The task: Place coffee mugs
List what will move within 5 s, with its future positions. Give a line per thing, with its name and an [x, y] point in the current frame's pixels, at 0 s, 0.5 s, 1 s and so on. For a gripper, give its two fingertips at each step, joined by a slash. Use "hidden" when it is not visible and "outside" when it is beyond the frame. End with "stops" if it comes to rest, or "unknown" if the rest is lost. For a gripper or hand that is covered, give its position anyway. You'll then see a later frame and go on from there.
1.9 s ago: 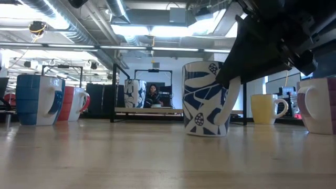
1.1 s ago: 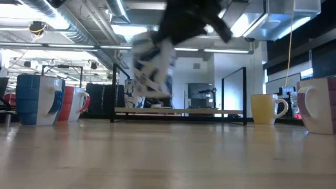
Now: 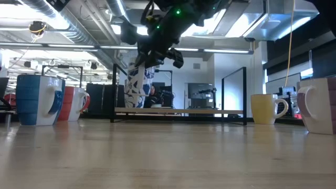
blue and white floral mug: [141, 77] [134, 87] [130, 89] stops
pink and white mug: [322, 106] [322, 106] [322, 106] [322, 106] [322, 106] [322, 106] [322, 106] [322, 106] [322, 106] [322, 106] [310, 104]
robot's left gripper: outside outside outside outside outside outside [77, 1]/outside outside [125, 31]/[125, 23] [129, 41]/[130, 34] [130, 42]/[131, 35]
robot's right gripper: [137, 60]/[140, 61] [130, 68]/[132, 69] [128, 73]/[131, 74] [127, 74]/[130, 75] [123, 72]/[133, 77] [138, 51]/[148, 56] [189, 10]/[197, 22] outside [320, 25]/[324, 32] [300, 71]/[308, 74] [300, 86]/[303, 87]

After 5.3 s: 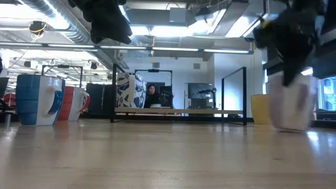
pink and white mug: [292, 102] [243, 87] [237, 92] [232, 98] [226, 103] [226, 103] [226, 103] [226, 103] [219, 98] [196, 71] [173, 48]
robot's left gripper: [130, 41]/[132, 35] [131, 41]/[132, 34] [131, 40]/[132, 34] [131, 40]/[132, 33] [131, 40]/[132, 33] [131, 40]/[132, 33] [132, 40]/[133, 33] [134, 42]/[135, 36] [134, 42]/[135, 36] [107, 21]/[105, 12] [98, 8]/[95, 1]
robot's right gripper: [284, 77]/[284, 78] [246, 65]/[246, 65] [230, 78]/[230, 78] [232, 77]/[228, 79] [258, 20]/[253, 28] [269, 59]/[272, 71] [248, 71]/[256, 79] [243, 87]/[249, 91] [241, 95]/[242, 95] [204, 55]/[206, 56] [178, 36]/[179, 37]

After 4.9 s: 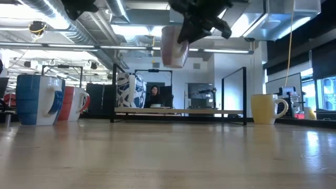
pink and white mug: [175, 47] [167, 56] [161, 78] [158, 91] [158, 93] stops
robot's left gripper: [97, 9]/[94, 1] [98, 10]/[95, 4] [97, 9]/[95, 3] [98, 8]/[95, 2] [98, 8]/[95, 2] [98, 8]/[95, 2] [98, 9]/[96, 3] [99, 9]/[97, 3] [99, 8]/[97, 2] [101, 15]/[99, 8] [94, 22]/[85, 5]
robot's right gripper: [179, 36]/[181, 36] [168, 46]/[170, 46] [161, 69]/[163, 70] [158, 83]/[159, 84] [157, 85]/[159, 85] [156, 87]/[158, 88] [153, 87]/[160, 89] [150, 79]/[159, 82] [150, 61]/[158, 65] [123, 10]/[131, 24] outside

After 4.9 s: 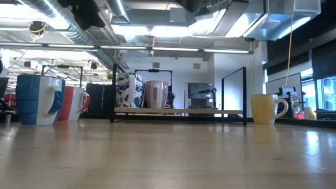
lavender faceted mug: hidden hidden hidden hidden [6, 51] [73, 65] [107, 87] [113, 90] [115, 92] stops
robot's left gripper: [103, 25]/[96, 11] outside outside outside outside [97, 79]/[96, 79] [132, 92]/[130, 92] [137, 97]/[133, 97] [146, 67]/[135, 64] outside outside
robot's right gripper: outside outside outside outside outside outside outside outside outside [248, 2]/[243, 26] [167, 44]/[175, 56]

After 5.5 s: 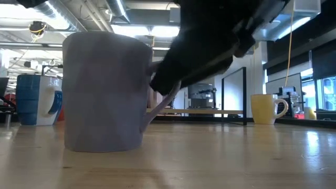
lavender faceted mug: [115, 92] [116, 92] [132, 65] [151, 69] [155, 76] [156, 83] [157, 90] [156, 91] [154, 92] stops
robot's left gripper: [26, 5]/outside [36, 7]/outside outside outside outside outside outside stops
robot's right gripper: [153, 76]/[161, 82] [155, 88]/[157, 89] [161, 60]/[163, 61] [162, 60]/[164, 60] [169, 73]/[171, 73] [164, 82]/[166, 83] [162, 85]/[164, 86] [162, 86]/[163, 86] [156, 83]/[161, 85] [156, 78]/[167, 82] [168, 43]/[179, 49]

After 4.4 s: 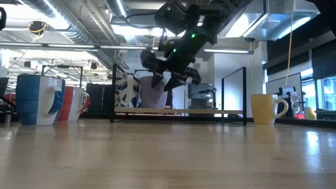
robot's left gripper: outside outside outside outside [109, 10]/[109, 7] [114, 14]/[114, 11] [114, 17]/[115, 14] stops
robot's right gripper: [153, 81]/[164, 84] [164, 53]/[175, 58] [209, 24]/[219, 29] [264, 39]/[274, 42] [282, 62]/[292, 62] [282, 76]/[289, 74] [272, 89]/[278, 87] [275, 96]/[282, 94] [276, 100]/[282, 97] [277, 100]/[279, 100] [281, 96]/[282, 96]

